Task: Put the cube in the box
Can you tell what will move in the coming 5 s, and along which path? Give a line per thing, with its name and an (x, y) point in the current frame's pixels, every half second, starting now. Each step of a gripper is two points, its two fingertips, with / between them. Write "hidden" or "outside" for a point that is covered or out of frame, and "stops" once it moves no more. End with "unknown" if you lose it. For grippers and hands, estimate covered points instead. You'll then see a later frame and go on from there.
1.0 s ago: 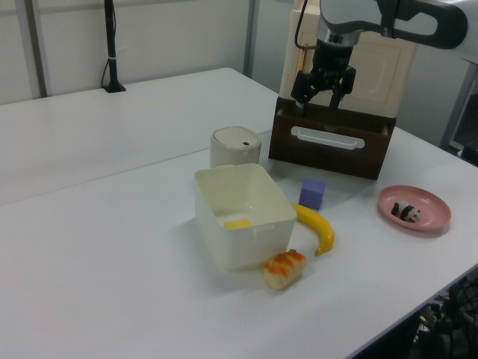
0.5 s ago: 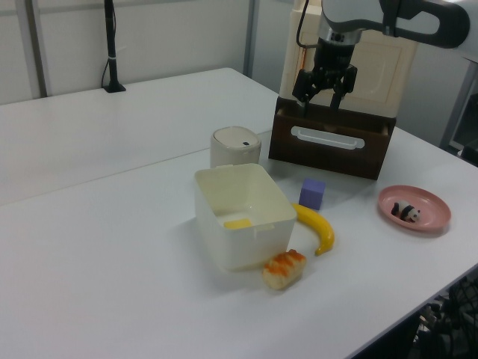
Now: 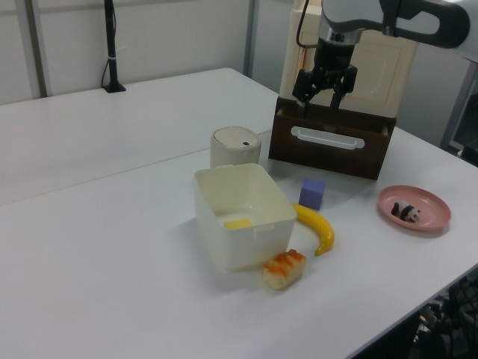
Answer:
purple cube: (312, 194) (312, 194) (312, 194) (312, 194) (312, 194) (312, 194) (312, 194) (312, 194) (312, 194) (308, 185) (292, 155)
gripper: (332, 110)/(303, 116) (345, 113)/(314, 116) (349, 120)/(314, 115) (349, 142)/(316, 132) (337, 155)/(305, 145) (329, 169)/(298, 161) (326, 186)/(296, 179) (328, 195)/(297, 188) (322, 197)/(302, 193) (319, 190)/(300, 186) (300, 155)/(281, 149)

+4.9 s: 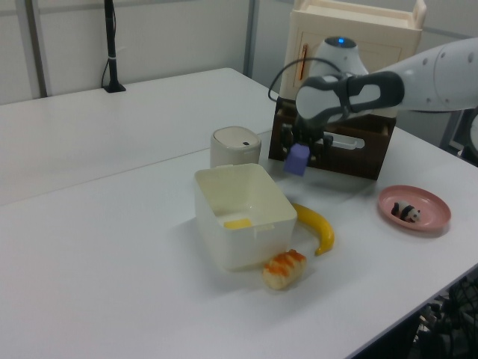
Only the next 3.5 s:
purple cube: (297, 159) (270, 138) (254, 150) (246, 204) (227, 213) stops
gripper: (305, 162)/(287, 157) (280, 140)/(260, 134) (262, 153)/(241, 149) (270, 160)/(238, 155) (272, 160)/(238, 156) (299, 132)/(264, 134) (335, 107)/(303, 111) (332, 109)/(300, 113)

